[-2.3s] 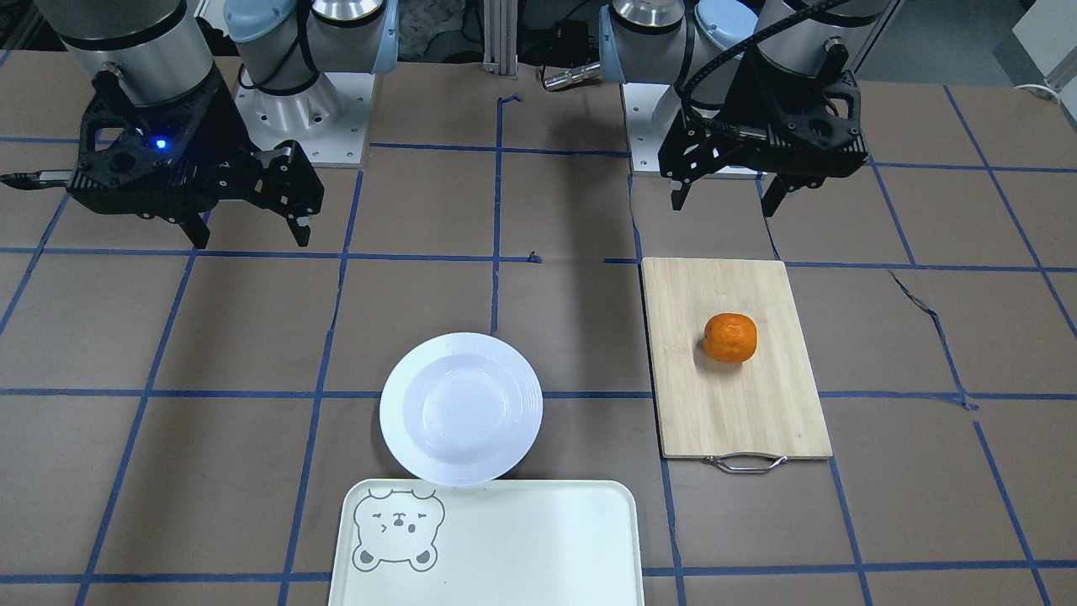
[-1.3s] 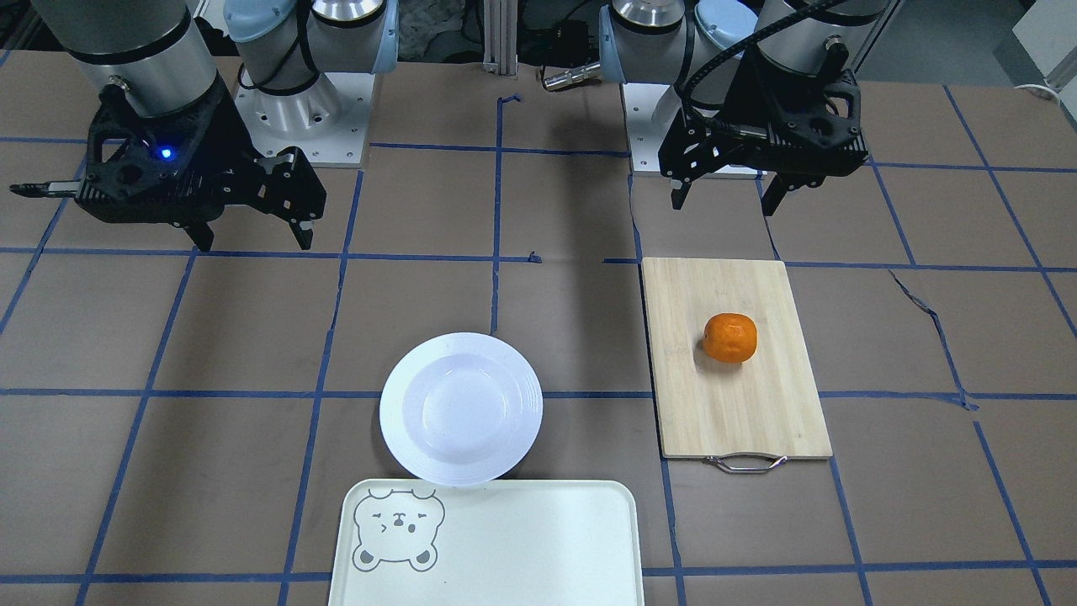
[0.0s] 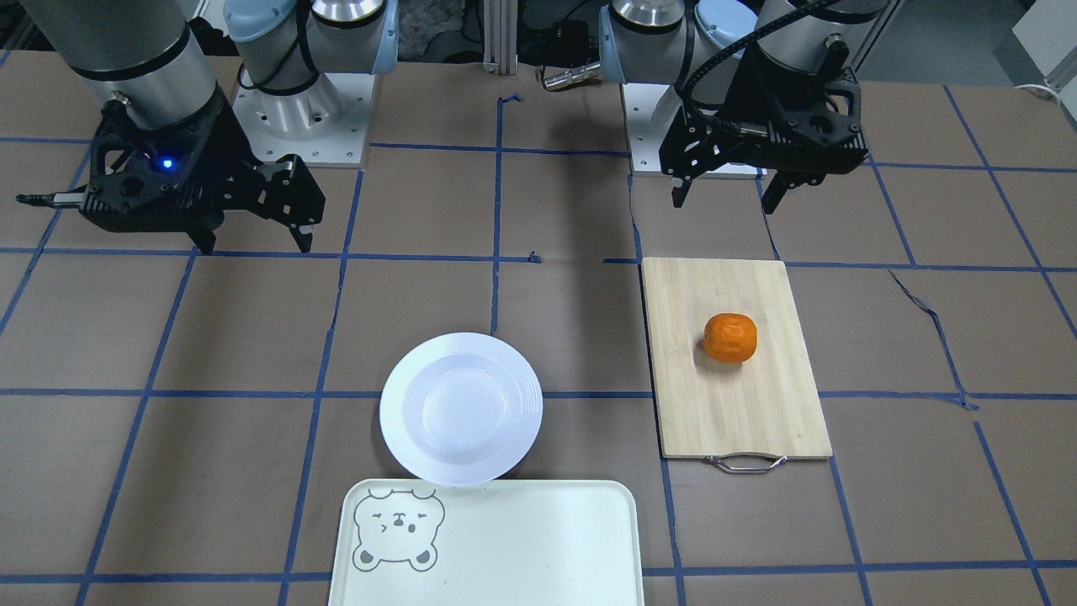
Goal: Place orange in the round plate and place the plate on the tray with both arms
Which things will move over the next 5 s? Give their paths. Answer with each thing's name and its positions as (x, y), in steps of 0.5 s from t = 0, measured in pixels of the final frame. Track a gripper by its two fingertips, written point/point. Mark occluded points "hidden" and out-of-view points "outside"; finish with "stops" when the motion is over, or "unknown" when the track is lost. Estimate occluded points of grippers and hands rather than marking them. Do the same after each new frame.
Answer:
orange: (730, 338) (730, 338) (729, 340) (726, 342) (726, 345) (711, 359) (646, 372) (539, 382) (472, 388) (459, 384) (456, 379)
robot's left gripper: (761, 208)/(680, 202) (778, 230)/(701, 229) (783, 287)/(714, 291) (765, 334)/(705, 328) (760, 345)/(708, 336) (753, 354)/(707, 346) (687, 370)/(637, 368) (549, 376)/(500, 381) (491, 384)/(444, 390) (504, 372)/(440, 378) (596, 308)/(520, 309)
robot's right gripper: (304, 246)/(215, 247) (303, 246)/(213, 248) (300, 244)/(210, 245) (296, 244)/(206, 245) (295, 246)/(206, 246) (298, 247)/(211, 248) (298, 250)/(212, 251) (298, 253)/(212, 254) (300, 256)/(216, 256) (298, 269)/(218, 270) (342, 319)/(281, 326)

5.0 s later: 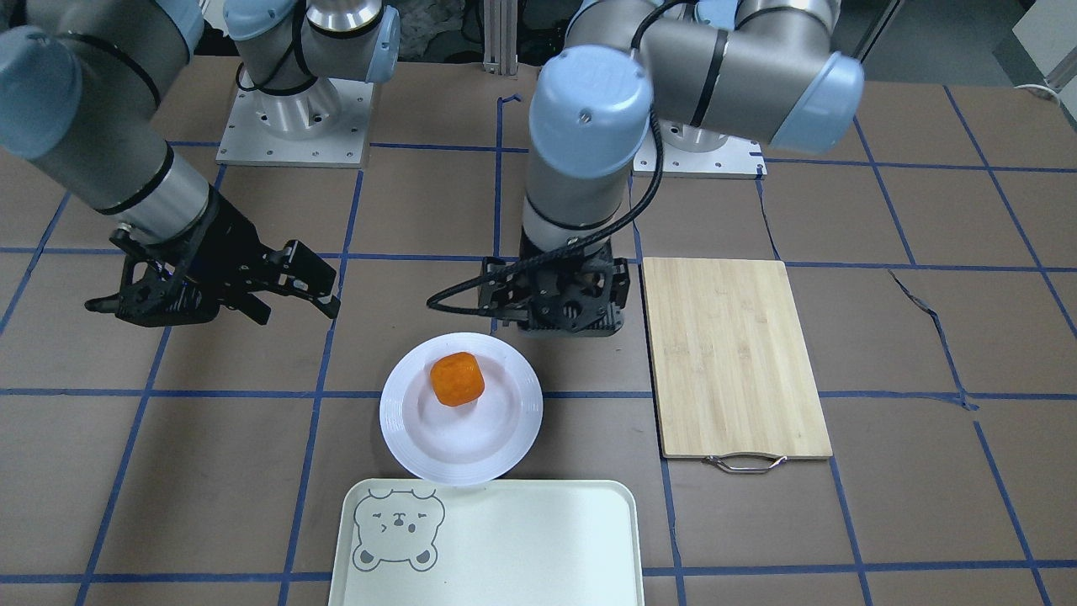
orange: (456, 379) (456, 379) (456, 379) (456, 379) (460, 376) (469, 370) (475, 372) (467, 407) (463, 459) (463, 531) (464, 579)
round white plate: (461, 409) (461, 409) (461, 409) (461, 409) (464, 407) (469, 403) (471, 406) (459, 448) (455, 490) (462, 534) (466, 561)
robot's left gripper: (584, 317)/(509, 318) (679, 229)/(601, 233) (741, 220)/(663, 222) (765, 219)/(684, 221) (752, 216)/(672, 222) stops
robot's right gripper: (337, 313)/(274, 319) (380, 361)/(337, 371) (411, 368)/(379, 383) (423, 372)/(395, 390) (432, 374)/(414, 386) (428, 379)/(425, 381) (427, 371)/(425, 372) (420, 378)/(418, 379) (396, 476)/(395, 475) (411, 530)/(409, 529) (418, 533)/(416, 533)

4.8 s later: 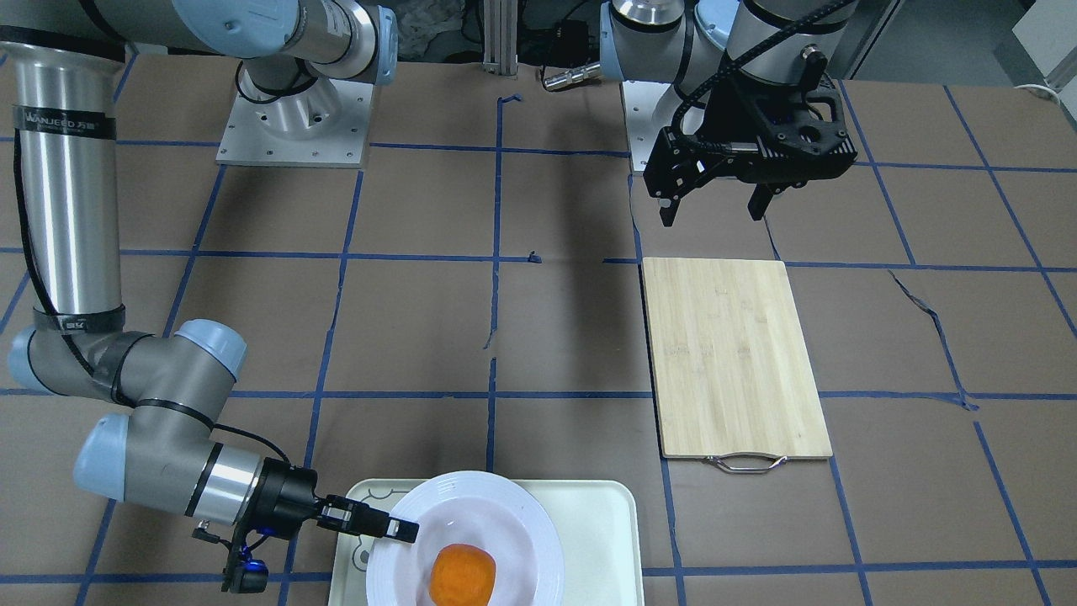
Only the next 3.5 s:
robot's right gripper: (416, 534)/(414, 533) (420, 533)/(418, 532) (415, 536)/(409, 533) (369, 542)/(342, 525) (311, 488)/(269, 460) (311, 350)/(238, 329) (297, 235)/(209, 221) (297, 245)/(206, 239)

